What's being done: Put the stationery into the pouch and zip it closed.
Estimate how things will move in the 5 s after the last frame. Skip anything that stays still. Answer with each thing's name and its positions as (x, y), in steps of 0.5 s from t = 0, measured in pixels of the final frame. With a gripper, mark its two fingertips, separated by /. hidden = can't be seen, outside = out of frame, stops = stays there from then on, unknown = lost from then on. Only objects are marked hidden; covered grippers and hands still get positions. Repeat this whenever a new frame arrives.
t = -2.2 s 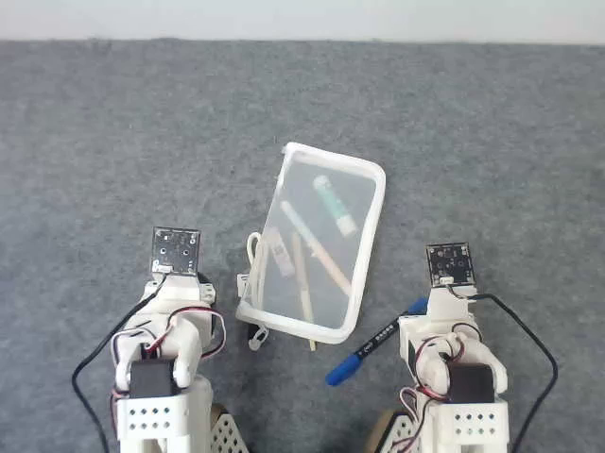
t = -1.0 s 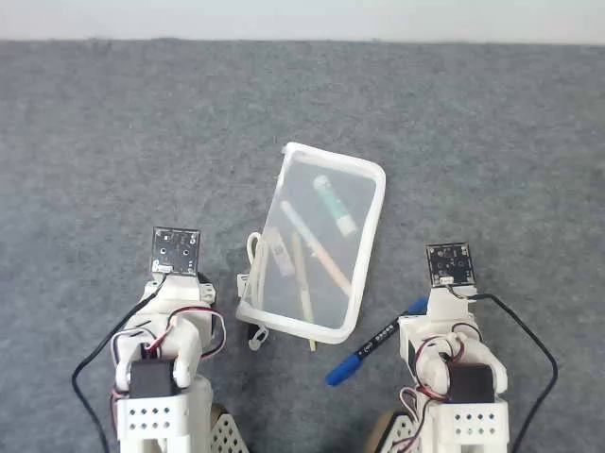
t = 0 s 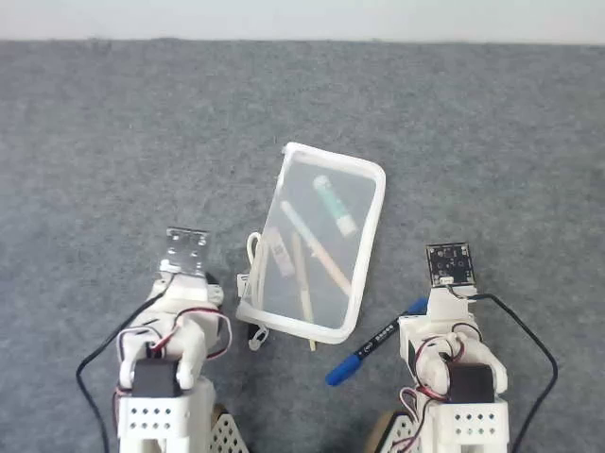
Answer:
translucent white zipper pouch: (313, 243) (313, 243) (313, 243) (313, 243) (313, 243) (313, 243) (314, 241) (317, 233) (292, 190) (281, 156) (286, 144)
left gripper: (197, 270)/(205, 272) (232, 277)/(239, 280) (198, 272)/(207, 273) (165, 267)/(174, 267) (156, 266)/(167, 266) (156, 265)/(172, 263) (153, 264)/(190, 257) (140, 263)/(176, 251) stops
right gripper: (432, 289)/(441, 287) (432, 289)/(441, 287) (429, 281)/(438, 279) (427, 274)/(435, 271) (403, 255)/(415, 253) (334, 279)/(360, 272) (303, 318)/(322, 309) (300, 319)/(308, 314) (316, 253)/(325, 248) (330, 203)/(338, 198) (332, 189)/(341, 184)

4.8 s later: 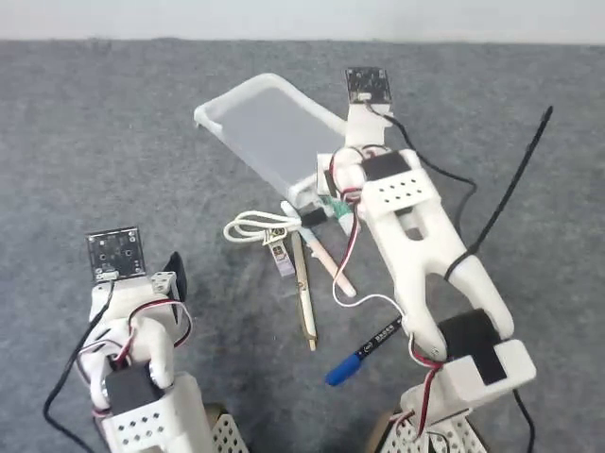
translucent white zipper pouch: (285, 143) (286, 144) (286, 144) (285, 143) (285, 144) (285, 145) (285, 149) (286, 153) (286, 158) (285, 165) (284, 172)
left gripper: (140, 263)/(176, 251) (140, 263)/(176, 251) (140, 263)/(176, 251) (140, 263)/(176, 251) (140, 263)/(176, 251) (140, 263)/(178, 251) (139, 261)/(184, 250) (138, 260)/(190, 249) (152, 253)/(212, 248) (187, 241)/(256, 246) (211, 233)/(285, 245)
right gripper: (336, 187)/(344, 182) (327, 192)/(336, 187) (326, 193)/(335, 188) (319, 198)/(333, 191) (313, 210)/(331, 201) (313, 216)/(327, 209) (311, 222)/(323, 215) (309, 228)/(319, 222) (306, 232)/(314, 227) (299, 236)/(308, 229) (295, 236)/(303, 230)

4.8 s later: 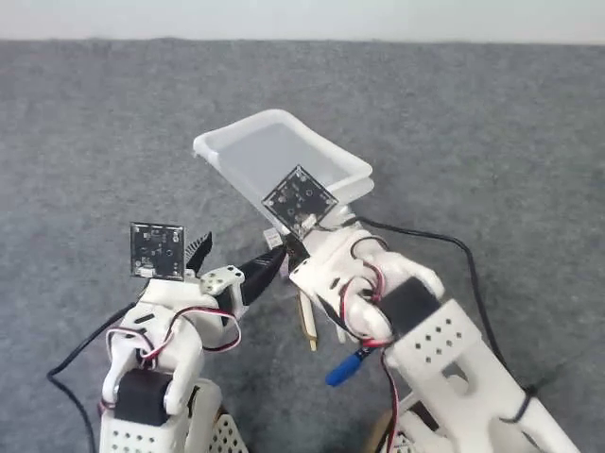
translucent white zipper pouch: (284, 170) (285, 176) (279, 175) (273, 173) (276, 183) (281, 196) (278, 194) (273, 190) (268, 186) (263, 187) (259, 193)
left gripper: (211, 232)/(285, 245) (212, 234)/(285, 245) (208, 231)/(273, 240) (203, 228)/(261, 234) (199, 229)/(259, 238) (203, 240)/(270, 257) (213, 249)/(273, 267) (220, 249)/(261, 259) (228, 248)/(249, 251) (220, 246)/(229, 245) (195, 241)/(202, 240)
right gripper: (295, 238)/(303, 231) (294, 235)/(302, 228) (292, 250)/(300, 243) (290, 265)/(298, 258) (289, 275)/(297, 268) (289, 277)/(297, 271) (289, 277)/(297, 271) (289, 277)/(297, 271) (289, 277)/(297, 271) (296, 271)/(303, 264) (309, 257)/(317, 251)

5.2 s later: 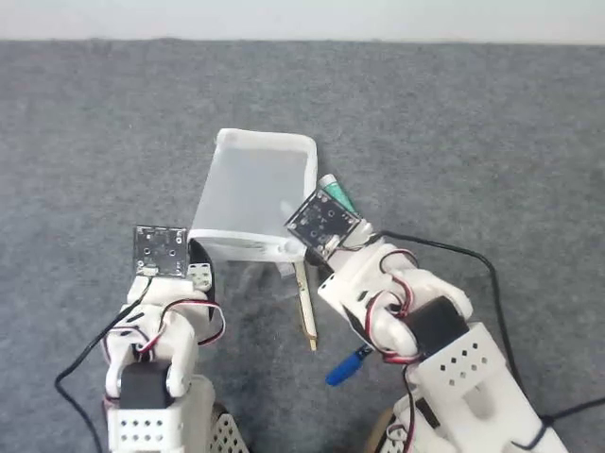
translucent white zipper pouch: (257, 195) (240, 193) (248, 197) (257, 200) (257, 200) (251, 204) (237, 208) (220, 211) (209, 213) (207, 215) (214, 221)
blue and black marker: (377, 341) (377, 341) (377, 341) (377, 341) (377, 340) (373, 337) (372, 335) (369, 332) stops
left gripper: (186, 240)/(193, 239) (168, 236)/(174, 234) (163, 236)/(201, 238) (173, 232)/(214, 240) (188, 239)/(208, 243) (189, 245)/(198, 246) (175, 242)/(183, 242) (154, 230)/(163, 232) (137, 213)/(148, 219) (141, 196)/(151, 198) (150, 197)/(161, 199)
right gripper: (314, 253)/(321, 246) (335, 244)/(342, 238) (330, 249)/(337, 243) (333, 256)/(341, 250) (334, 264)/(345, 256) (338, 254)/(354, 244) (344, 234)/(368, 222) (343, 225)/(369, 213) (347, 222)/(371, 211) stops

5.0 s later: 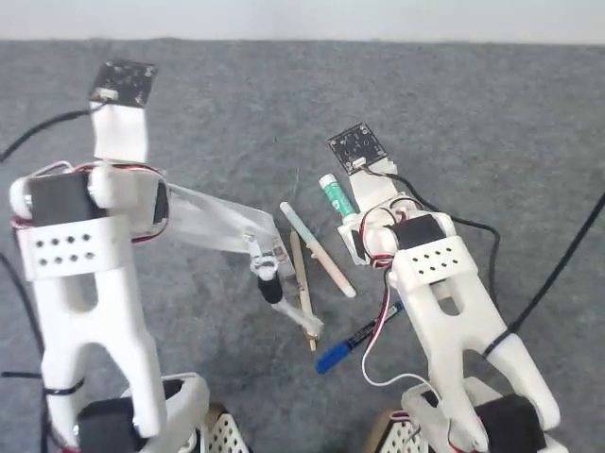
translucent white zipper pouch: (214, 221) (183, 208) (184, 196) (205, 186) (204, 179) (193, 175) stops
green and white glue stick: (340, 205) (340, 205) (340, 205) (340, 205) (340, 205) (340, 205) (340, 205) (341, 206) (342, 212) (348, 221) (353, 233)
left gripper: (150, 197)/(161, 199) (123, 195)/(132, 195) (126, 195)/(135, 193) (147, 194)/(155, 190) (147, 194)/(155, 189) (136, 195)/(143, 189) stops
right gripper: (349, 221)/(373, 210) (349, 221)/(373, 210) (349, 221)/(373, 210) (347, 219)/(374, 209) (340, 214)/(369, 203) (329, 207)/(360, 193) (325, 204)/(353, 191) (328, 208)/(350, 197) (333, 212)/(349, 203) (336, 219)/(352, 210) (340, 228)/(356, 219)

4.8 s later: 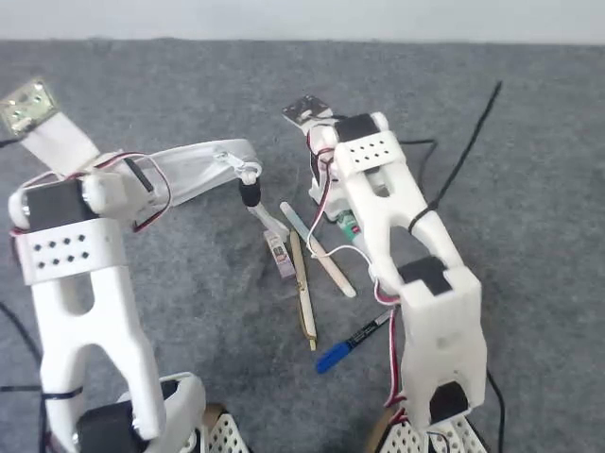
green and white glue stick: (351, 227) (356, 242) (353, 244) (299, 202) (244, 161) (204, 139) (174, 131) (175, 134) (176, 136) hidden hidden
right gripper: (338, 223)/(354, 214) (342, 236)/(359, 226) (339, 239)/(356, 228) (283, 200)/(304, 188) (227, 160)/(251, 147) (185, 139)/(210, 123) (152, 131)/(177, 109) (156, 136)/(182, 114) (162, 141)/(188, 118) (170, 145)/(197, 119) (177, 149)/(206, 120)

